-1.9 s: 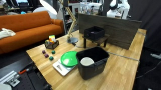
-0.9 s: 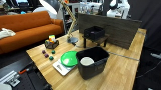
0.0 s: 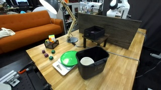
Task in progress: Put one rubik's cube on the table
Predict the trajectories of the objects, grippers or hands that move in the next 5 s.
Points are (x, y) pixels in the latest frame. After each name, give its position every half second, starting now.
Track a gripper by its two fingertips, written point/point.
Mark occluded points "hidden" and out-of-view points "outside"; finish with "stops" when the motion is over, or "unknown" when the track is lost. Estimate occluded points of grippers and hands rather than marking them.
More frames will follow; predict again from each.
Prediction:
gripper: outside outside outside (27, 5)/(17, 3) (24, 16)/(14, 13) (25, 17)/(14, 13) (27, 17)/(17, 14) (20, 27)/(14, 24) (18, 29)/(14, 25) (18, 29)/(13, 25) (20, 37)/(15, 34)

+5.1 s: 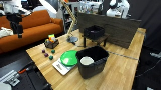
gripper: (21, 38)/(16, 34) (22, 40)/(17, 36) (22, 40)/(17, 37) (30, 41)/(25, 38) (36, 40)/(31, 37) (36, 40)/(31, 37) (36, 40)/(31, 37) (37, 39)/(33, 38) (37, 40)/(35, 38) (45, 41)/(43, 39) (46, 40)/(44, 38)

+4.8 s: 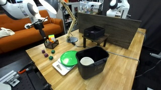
small black-edged rubik's cube: (47, 41) (47, 41) (47, 41) (47, 41) (46, 41) (46, 40) (44, 40) (42, 40) (35, 40) (28, 45) (27, 48)
small stickerless rubik's cube: (52, 42) (52, 42) (51, 42) (50, 42) (49, 42) (49, 42) stops
gripper: (46, 40)/(44, 38) (47, 40)/(45, 38) (49, 40)/(47, 39) (49, 42)/(46, 40) (48, 42)/(46, 40) (47, 41)/(46, 40) (46, 41)/(45, 40) (43, 41)/(42, 40) (36, 41)/(36, 40) (28, 47)/(28, 45) (25, 51)/(27, 49)

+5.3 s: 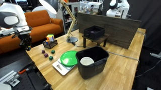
small black-edged rubik's cube: (29, 48) (34, 48) (38, 49) (41, 49) (52, 53) (55, 53) (57, 49) (58, 48) (57, 53) stops
gripper: (28, 50)/(30, 48) (35, 51)/(37, 49) (35, 51)/(37, 49) (40, 52)/(42, 50) (52, 55)/(55, 53) (54, 55)/(57, 54) (58, 50)/(60, 48) (57, 50)/(59, 48) (53, 55)/(59, 51) (49, 57)/(57, 52) (49, 52)/(57, 47)

